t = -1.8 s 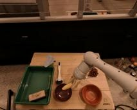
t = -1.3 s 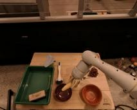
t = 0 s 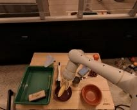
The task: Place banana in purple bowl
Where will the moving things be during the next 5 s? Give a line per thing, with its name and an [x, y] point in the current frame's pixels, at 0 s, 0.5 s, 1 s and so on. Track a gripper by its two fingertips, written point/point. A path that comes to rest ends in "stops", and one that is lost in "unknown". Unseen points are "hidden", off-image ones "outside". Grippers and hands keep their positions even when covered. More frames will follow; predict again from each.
yellow banana: [62, 91] [61, 93] [61, 93] [61, 93] [62, 93] [62, 94] [61, 94] stops
robot's right gripper: [64, 89]/[63, 89] [62, 91]/[61, 91] [62, 92]/[61, 92] [63, 93]/[60, 91] [68, 94]/[56, 89] [70, 93]/[54, 87] stops

